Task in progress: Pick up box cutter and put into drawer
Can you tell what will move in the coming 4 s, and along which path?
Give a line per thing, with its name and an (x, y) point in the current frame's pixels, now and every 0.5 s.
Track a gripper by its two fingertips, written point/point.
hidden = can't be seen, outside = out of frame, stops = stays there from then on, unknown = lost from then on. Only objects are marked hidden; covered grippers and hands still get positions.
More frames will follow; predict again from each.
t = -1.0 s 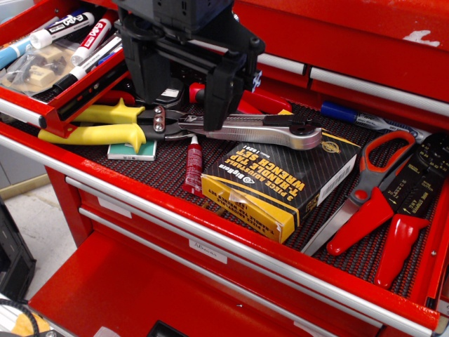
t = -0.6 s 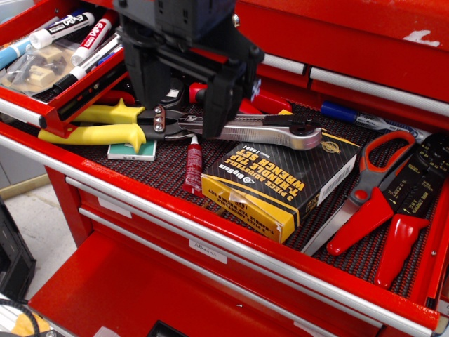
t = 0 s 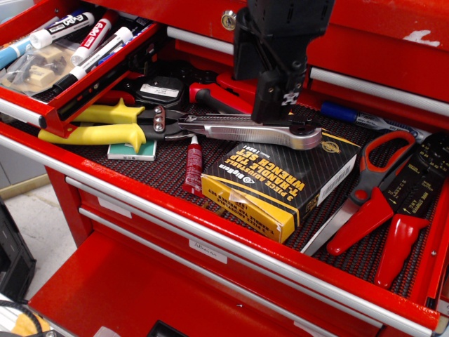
silver box cutter: (255, 131) (255, 132) (251, 138) (248, 144) (244, 150) (228, 117) (218, 97) hidden hidden
black robot gripper: (241, 79)/(261, 122) (260, 93)/(249, 129) (263, 106)/(252, 142) (266, 120)/(256, 155) (269, 133)/(259, 168) (238, 105)/(229, 134) (219, 88)/(210, 114) outside outside

